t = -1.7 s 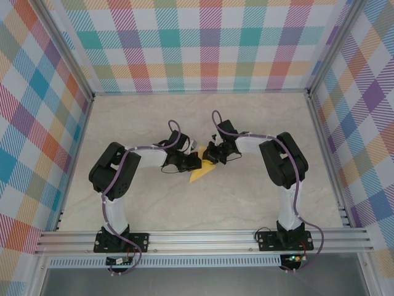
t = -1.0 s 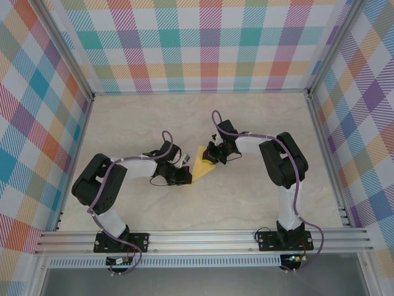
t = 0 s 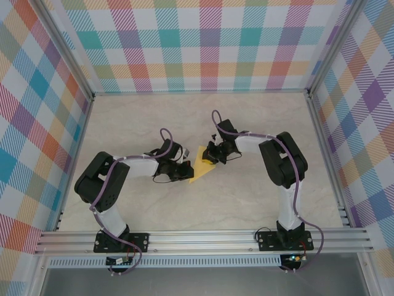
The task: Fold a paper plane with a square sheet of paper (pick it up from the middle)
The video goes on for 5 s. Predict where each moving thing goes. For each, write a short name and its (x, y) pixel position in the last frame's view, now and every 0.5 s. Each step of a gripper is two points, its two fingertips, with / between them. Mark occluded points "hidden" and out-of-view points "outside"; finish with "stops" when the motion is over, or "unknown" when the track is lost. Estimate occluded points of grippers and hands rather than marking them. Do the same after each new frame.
robot's left gripper: (193, 176)/(193, 176) (193, 176)/(193, 176) (193, 176)/(193, 176) (193, 176)/(193, 176) (193, 176)/(193, 176) (193, 176)/(193, 176) (193, 177)/(193, 177) (190, 168)/(195, 167) (188, 165)/(193, 163) stops
robot's right gripper: (203, 161)/(203, 161) (198, 167)/(198, 167) (197, 168)/(197, 168) (196, 171)/(196, 171) (196, 171)/(196, 171) (205, 160)/(205, 160) (217, 146)/(217, 146) (216, 144)/(223, 148) (205, 155)/(211, 160) (202, 156)/(208, 160) (198, 155)/(202, 159)

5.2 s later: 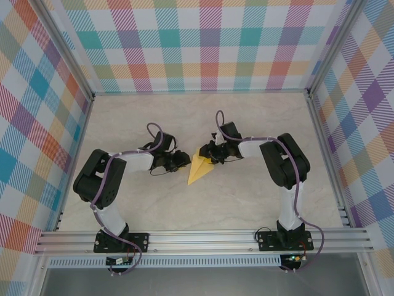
yellow folded paper: (201, 164) (196, 150) (191, 138) (190, 138) (190, 140) (190, 141) hidden (169, 157) (171, 160) stops
robot's left gripper: (185, 165)/(189, 162) (176, 161)/(185, 153) (182, 151)/(187, 141) (183, 148)/(185, 143) (183, 147)/(184, 144) (182, 148)/(182, 148) (161, 147)/(162, 147) (168, 158)/(171, 159) (167, 157)/(181, 156) (140, 171)/(153, 161) (136, 170)/(149, 157)
robot's right gripper: (198, 157)/(201, 159) (196, 150)/(197, 150) (188, 133)/(189, 134) (188, 133)/(188, 134) (188, 136)/(188, 137) (190, 136)/(195, 141) (218, 135)/(233, 141) (234, 142)/(249, 151) (228, 145)/(243, 152) (165, 162)/(177, 163) (167, 170)/(179, 169)

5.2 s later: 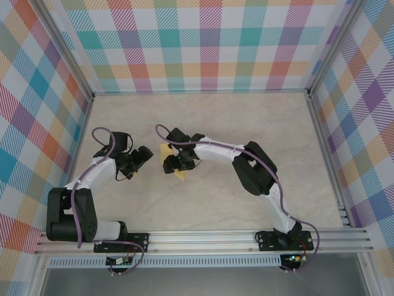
yellow folded paper: (173, 162) (183, 166) (183, 166) (183, 166) (184, 166) (185, 165) (185, 165) (185, 164) (187, 165) (183, 162) (183, 162)
robot's left gripper: (137, 170)/(150, 157) (143, 170)/(155, 157) (151, 172)/(164, 159) (153, 173)/(167, 160) (158, 173)/(170, 160) (169, 174)/(177, 165) (176, 175)/(180, 169) (178, 170)/(180, 168) (180, 169)/(180, 169) (179, 163)/(180, 163) (179, 166)/(179, 166)
robot's right gripper: (168, 172)/(180, 169) (186, 178)/(196, 173) (181, 165)/(192, 164) (178, 166)/(189, 165) (181, 168)/(193, 169) (184, 164)/(193, 168) (184, 164)/(193, 168) (185, 163)/(194, 168) (187, 164)/(197, 166) (188, 175)/(197, 167) (183, 176)/(190, 167)

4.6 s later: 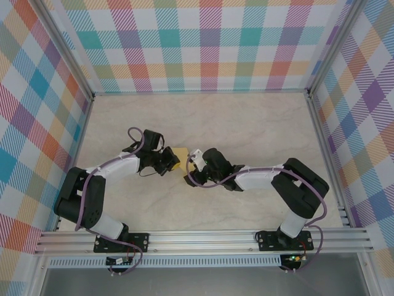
robot's left gripper: (180, 164)/(180, 164) (179, 166)/(179, 166) (179, 166)/(179, 166) (179, 167)/(179, 167) (179, 166)/(180, 166) (166, 161)/(175, 151) (165, 168)/(172, 159) (171, 166)/(176, 159) (174, 165)/(179, 160) stops
robot's right gripper: (186, 176)/(195, 166) (182, 174)/(190, 165) (184, 169)/(190, 163) (181, 171)/(187, 165) (184, 167)/(187, 164) (186, 170)/(186, 170) (189, 171)/(190, 171) (189, 171)/(190, 170) (187, 171)/(189, 170) stops

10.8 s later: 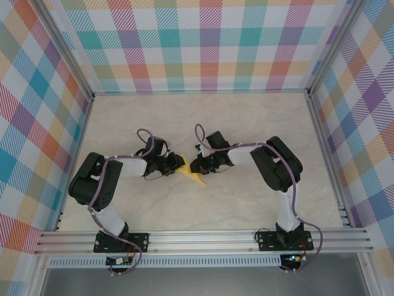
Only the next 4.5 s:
robot's right gripper: (189, 173)/(190, 173) (188, 172)/(190, 173) (191, 175)/(194, 176) (196, 179)/(197, 180) (196, 180)/(198, 180) (199, 184)/(201, 184) (202, 185)/(203, 186) (203, 183)/(206, 183) (188, 170)/(190, 170) (188, 177)/(189, 177)

